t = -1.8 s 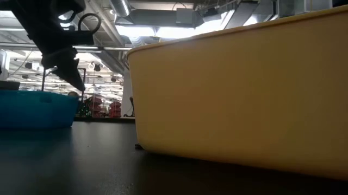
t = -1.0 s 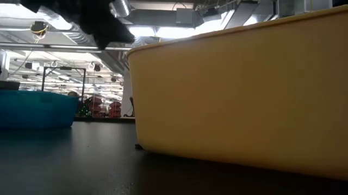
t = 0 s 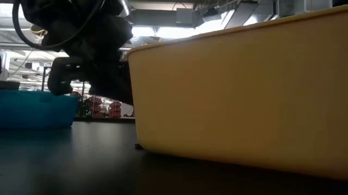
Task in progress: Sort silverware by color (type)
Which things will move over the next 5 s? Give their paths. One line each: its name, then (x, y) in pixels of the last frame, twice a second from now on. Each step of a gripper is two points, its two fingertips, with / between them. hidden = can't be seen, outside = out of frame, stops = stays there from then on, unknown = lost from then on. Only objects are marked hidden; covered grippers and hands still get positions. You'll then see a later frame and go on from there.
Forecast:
yellow plastic bin: (251, 96) (251, 96) (251, 96) (251, 96) (251, 96) (255, 94) (259, 92) stops
left gripper: (152, 112)/(152, 100) (152, 112)/(152, 101) (152, 112)/(152, 101) (151, 112)/(151, 102) (152, 112)/(152, 102) (152, 113)/(152, 103) (152, 113)/(152, 103) (151, 113)/(152, 104) (147, 110)/(149, 103) (129, 92)/(136, 87) (125, 90)/(133, 85)
right gripper: outside (264, 14)/(304, 22) (221, 31)/(249, 40) (191, 72)/(214, 79) (179, 101)/(201, 104) (177, 108)/(197, 111) (176, 110)/(195, 113) (171, 111)/(190, 113) (168, 122)/(187, 124) (166, 135)/(183, 137) (166, 141)/(182, 142)

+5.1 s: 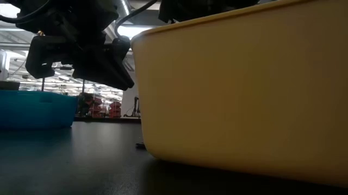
yellow plastic bin: (259, 92) (260, 93) (262, 93) (262, 93) (262, 93) (262, 93) (262, 93) (264, 93) (273, 95) (278, 95) (279, 95)
metal spoon: (170, 144) (172, 144) (176, 143) hidden (179, 143) (179, 143) (179, 143) (179, 141) (176, 135) (173, 121) (171, 106)
left gripper: (125, 90)/(133, 85) (125, 86)/(133, 82) (125, 72)/(133, 68) (120, 57)/(127, 54) (108, 58)/(116, 55) (99, 55)/(109, 52) (93, 52)/(104, 50) (94, 54)/(104, 51) (94, 54)/(104, 51) (89, 42)/(98, 40) (79, 23)/(87, 20)
right gripper: (166, 142)/(182, 143) (168, 142)/(182, 143) (172, 140)/(183, 141) (173, 132)/(186, 133) (171, 116)/(188, 118) (168, 125)/(186, 128) (166, 133)/(184, 136) (166, 135)/(181, 138) (165, 135)/(174, 136) (163, 123)/(170, 124) (165, 100)/(173, 102)

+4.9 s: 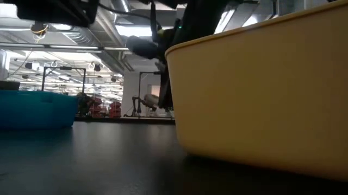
metal spoon: (171, 106) hidden (198, 3) hidden (247, 29) hidden hidden hidden hidden hidden hidden
left gripper: (82, 27)/(90, 24) (68, 6)/(76, 6) outside (72, 12)/(75, 8) (80, 24)/(83, 20) (84, 36)/(87, 33) (88, 49)/(91, 46) stops
right gripper: (161, 108)/(169, 110) (182, 68)/(189, 69) (198, 6)/(207, 9) outside (245, 26)/(253, 30) (255, 39)/(263, 42) (264, 52)/(273, 54) (266, 54)/(275, 56) (265, 52)/(282, 54) (256, 35)/(277, 35) outside

